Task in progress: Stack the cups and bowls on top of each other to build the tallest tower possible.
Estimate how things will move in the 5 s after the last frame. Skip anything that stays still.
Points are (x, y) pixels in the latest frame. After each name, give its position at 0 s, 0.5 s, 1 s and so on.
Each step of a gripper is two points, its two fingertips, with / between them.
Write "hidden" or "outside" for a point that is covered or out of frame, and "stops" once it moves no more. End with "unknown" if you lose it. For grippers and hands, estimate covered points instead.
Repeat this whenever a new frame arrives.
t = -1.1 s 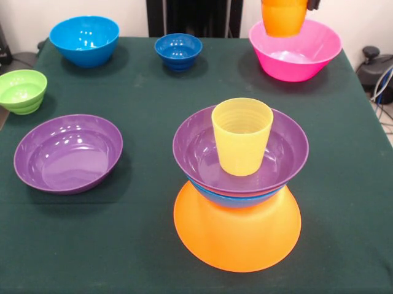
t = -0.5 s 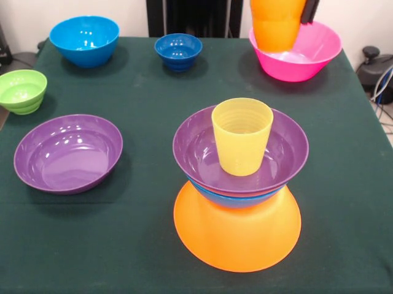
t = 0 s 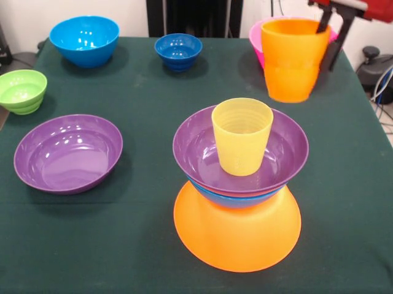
orange cup: (293, 59) (284, 78) (278, 79) (273, 73) (249, 68) (228, 69) (233, 74) (243, 74) (247, 77) (250, 83) (252, 87)
robot gripper: (309, 60)/(327, 70) (299, 86)/(314, 95) (292, 88)/(309, 97) (287, 82)/(304, 90) (263, 77)/(278, 85) (243, 79)/(257, 86) (248, 84)/(263, 90) (258, 84)/(274, 90) (262, 86)/(278, 92) (266, 92)/(282, 98) (267, 96)/(283, 102)

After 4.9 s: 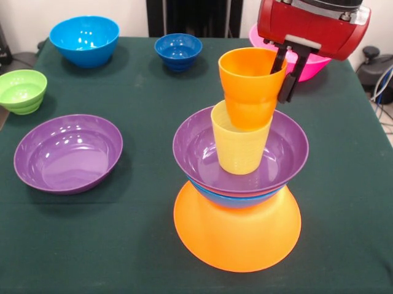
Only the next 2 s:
orange cup: (252, 87) (251, 88) (242, 118) (241, 124) (241, 124)
robot gripper: (267, 96)/(284, 102) (266, 96)/(282, 102) (256, 98)/(298, 111) (256, 100)/(303, 114) (256, 98)/(305, 111)

